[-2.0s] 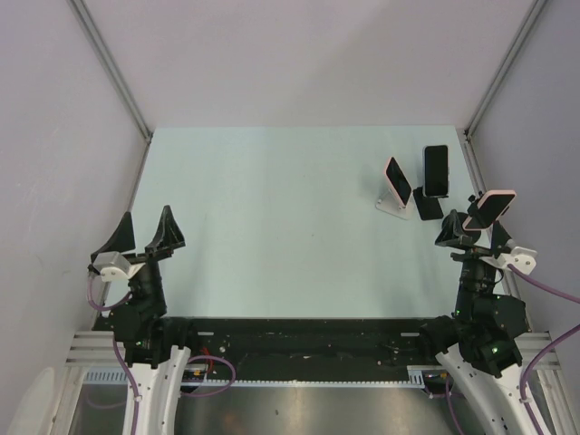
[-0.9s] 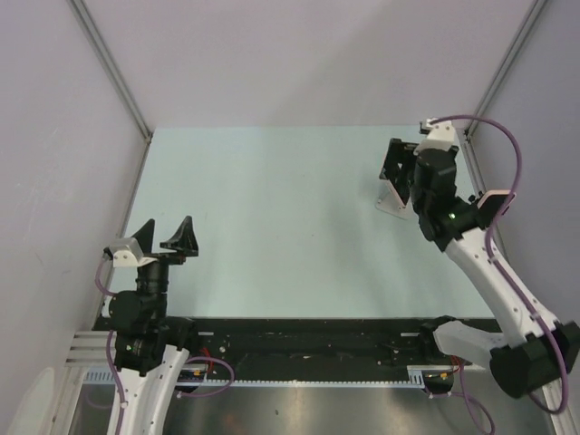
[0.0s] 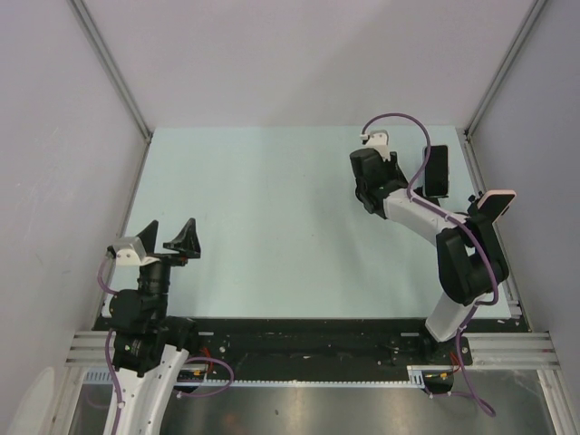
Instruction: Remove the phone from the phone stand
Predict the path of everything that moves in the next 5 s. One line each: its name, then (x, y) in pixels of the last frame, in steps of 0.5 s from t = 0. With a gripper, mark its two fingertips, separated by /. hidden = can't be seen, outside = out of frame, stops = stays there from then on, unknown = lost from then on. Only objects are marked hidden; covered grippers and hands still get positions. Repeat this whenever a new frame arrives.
phone with pink case: (398, 181) (394, 177) (380, 169) (355, 177) (331, 200) (325, 194) (324, 198) (324, 204) (293, 199) (236, 180) (200, 182)
robot's left gripper: (157, 220)/(192, 217) (159, 219)/(194, 218) (175, 209)/(208, 208) (242, 202)/(272, 210) (292, 205)/(323, 220) (300, 214)/(331, 228) (303, 210)/(325, 217) (316, 218)/(319, 218) (298, 214)/(300, 215) (236, 196)/(238, 196) (200, 189)/(201, 188)
robot's right gripper: (382, 176)/(396, 175) (390, 169)/(393, 169) (373, 159)/(376, 158) (350, 163)/(354, 162) (332, 185)/(336, 185) (331, 186)/(335, 186) (332, 192)/(336, 193) (329, 190)/(338, 193) (341, 175)/(373, 179) (361, 195)/(394, 194) (354, 214)/(385, 206)

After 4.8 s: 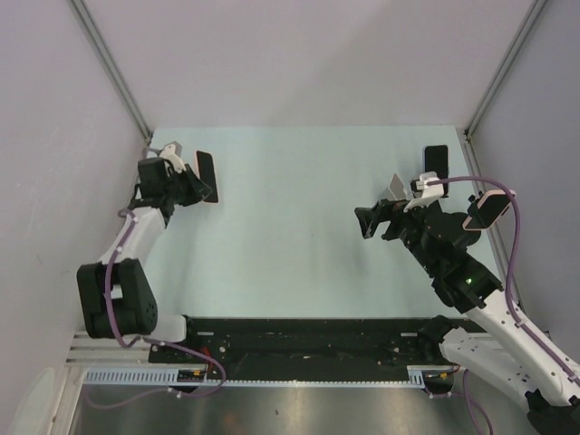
phone with pink case: (207, 177) (186, 194) (180, 200) (179, 202) (179, 202) (177, 202) (176, 202) (176, 202) hidden hidden hidden
white phone stand: (394, 197) (394, 197) (394, 197) (394, 197) (394, 197) (394, 197) (394, 197) (394, 197) (394, 197) (394, 197) (362, 192)
robot's left gripper: (209, 190)/(211, 190) (187, 205)/(189, 204) (172, 213)/(187, 208) (160, 217)/(186, 208) (166, 210)/(194, 206) (160, 212)/(188, 210) (158, 213)/(187, 211) (187, 175)/(218, 176) (216, 199)/(246, 210) stops
robot's right gripper: (357, 208)/(389, 202) (351, 215)/(381, 205) (347, 217)/(377, 206) (347, 218)/(377, 207) (347, 218)/(377, 207) (347, 218)/(377, 207) (347, 218)/(377, 208) (363, 200)/(395, 200) (381, 200)/(410, 210) (381, 198)/(409, 204) (344, 192)/(372, 191)

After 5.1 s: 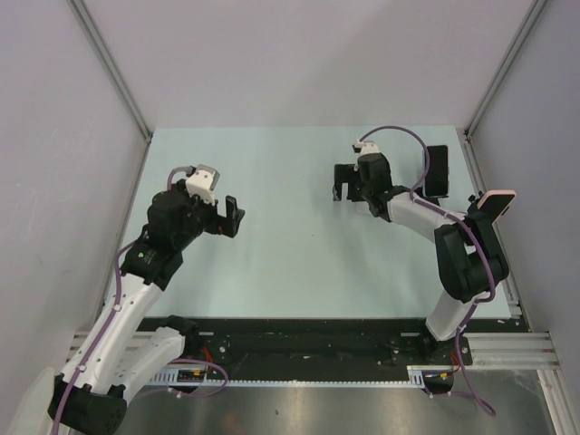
white phone stand: (353, 191) (365, 197) (366, 195) (354, 176) (331, 151) (320, 145) stops
robot's right gripper: (335, 190)/(363, 188) (354, 198)/(382, 196) (357, 185)/(386, 187) (355, 169)/(375, 171) (322, 136)/(341, 136) (310, 139)/(334, 138) (323, 126)/(352, 124) (404, 123)/(437, 125) (426, 149)/(456, 154) (419, 156)/(448, 159) (416, 158)/(446, 159)

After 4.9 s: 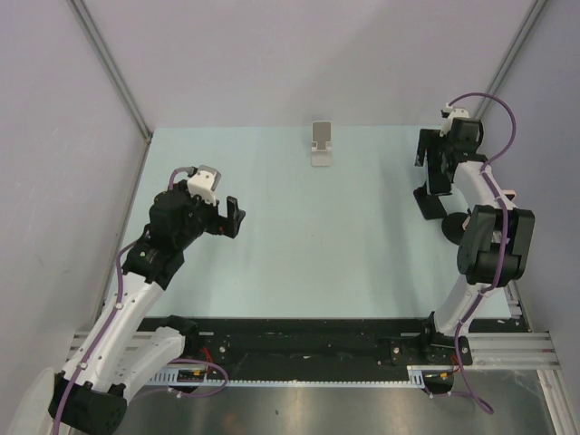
black phone: (439, 169) (437, 170) (437, 170) (437, 170) (437, 170) (435, 171) (434, 160) (389, 159) (351, 180) (342, 194) (340, 199)
robot's left gripper: (213, 200)/(244, 212) (213, 200)/(244, 212) (213, 201)/(244, 212) (214, 201)/(245, 212) (215, 201)/(245, 212) (215, 201)/(245, 212) (217, 201)/(247, 213) (258, 203)/(285, 218) (301, 193)/(326, 206) (324, 204)/(341, 213) (337, 211)/(338, 211)
robot's right gripper: (418, 158)/(448, 159) (418, 157)/(449, 158) (426, 157)/(456, 159) (419, 161)/(448, 161) (418, 165)/(446, 164) (419, 167)/(444, 165) (420, 153)/(447, 152) (379, 144)/(406, 145) (332, 168)/(358, 169) (326, 181)/(350, 184) (328, 186)/(352, 190)

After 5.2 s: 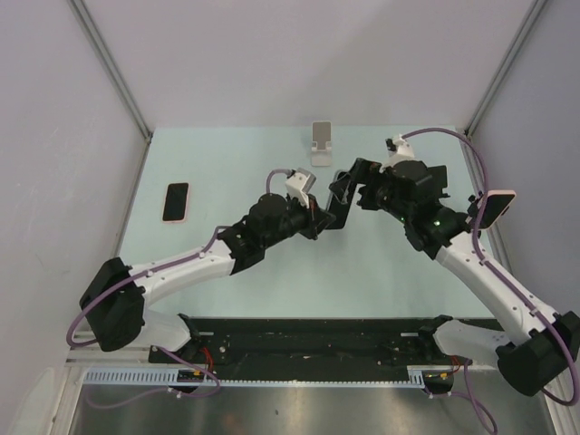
black phone: (339, 200) (269, 202) (219, 193) (204, 198) stops
robot's left gripper: (332, 214)/(333, 215) (262, 216)/(263, 216) (210, 206)/(210, 206) (201, 205)/(202, 205) (193, 209)/(203, 205) (186, 211)/(211, 204) (189, 206)/(217, 201) (195, 213)/(223, 210) (193, 214)/(221, 210) (189, 213)/(216, 208) (195, 214)/(217, 209)
robot's right gripper: (332, 185)/(359, 188) (363, 191)/(392, 192) (370, 198)/(400, 196) (368, 199)/(399, 197) (366, 199)/(397, 197) stops

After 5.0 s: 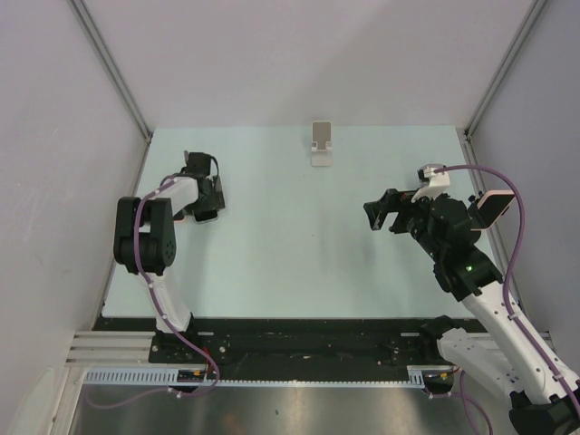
robot's left gripper: (195, 213)/(218, 209) (196, 210)/(219, 211) (193, 212)/(217, 213) (189, 214)/(218, 215) (225, 200)/(252, 200) (222, 207)/(249, 207) (214, 207)/(241, 206) (208, 208)/(235, 203) (202, 174)/(231, 168) (195, 190)/(228, 193) (199, 201)/(231, 205)
robot's right gripper: (366, 204)/(396, 201) (366, 203)/(396, 201) (366, 203)/(396, 200) (365, 203)/(396, 200) (366, 203)/(396, 200) (367, 202)/(397, 200) (367, 202)/(397, 200) (367, 202)/(397, 200) (366, 196)/(397, 194) (402, 177)/(432, 185) (423, 171)/(452, 175)

